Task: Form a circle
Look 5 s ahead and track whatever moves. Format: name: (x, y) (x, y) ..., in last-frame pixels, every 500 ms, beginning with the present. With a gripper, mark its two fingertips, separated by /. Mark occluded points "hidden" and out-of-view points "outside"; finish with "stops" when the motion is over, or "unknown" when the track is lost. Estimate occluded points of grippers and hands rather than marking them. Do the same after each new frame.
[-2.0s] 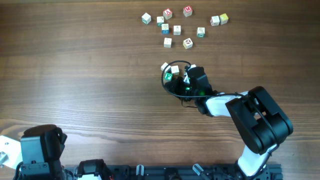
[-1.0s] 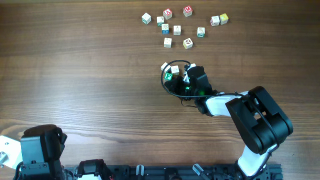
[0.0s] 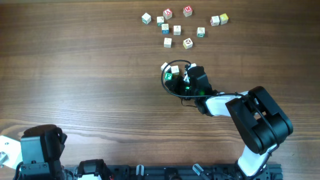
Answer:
robot's right gripper: (165, 83)/(166, 83) (165, 87)/(165, 87) (163, 80)/(163, 80) (170, 66)/(170, 66) (199, 63)/(199, 63) (194, 63)/(194, 63) (186, 69)/(186, 69) (185, 71)/(185, 71) (182, 71)/(182, 71) stops

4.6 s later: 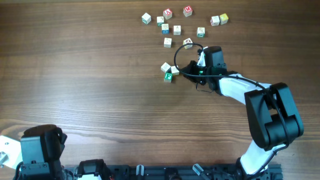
robot's right gripper: (181, 71)/(181, 71) (180, 71)/(180, 71) (182, 70)/(182, 70) (183, 67)/(183, 67) (186, 61)/(186, 61) (176, 65)/(176, 65) (180, 78)/(181, 78) (176, 80)/(176, 81) (177, 79)/(177, 79) (178, 78)/(178, 78) (178, 76)/(178, 77)

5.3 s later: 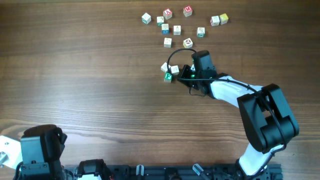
robot's right gripper: (178, 76)/(178, 76) (180, 78)/(180, 78) (187, 68)/(187, 68) (177, 46)/(177, 46) (170, 57)/(171, 57) (168, 61)/(168, 61) (169, 62)/(169, 62) stops

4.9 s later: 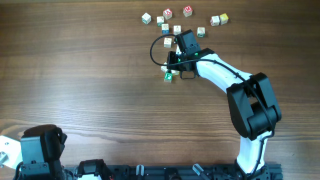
robot's right gripper: (169, 63)/(169, 63) (169, 63)/(169, 63) (169, 63)/(169, 63) (172, 53)/(173, 53) (187, 42)/(187, 42) (184, 39)/(206, 38) (188, 37)/(214, 37) (256, 46)/(292, 50) (259, 86)/(291, 84) (240, 87)/(266, 88) (237, 89)/(257, 93)

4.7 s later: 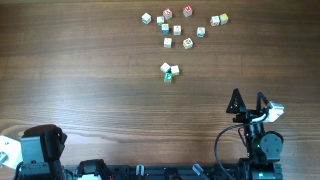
robot's left gripper: (30, 170)/(44, 135) (30, 170)/(44, 135) (30, 170)/(44, 135) (30, 170)/(44, 135) (30, 170)/(44, 135) (30, 170)/(44, 135) (30, 170)/(44, 135) (30, 170)/(44, 135) (43, 143)/(56, 117) (80, 97)/(102, 91) (85, 97)/(107, 92)

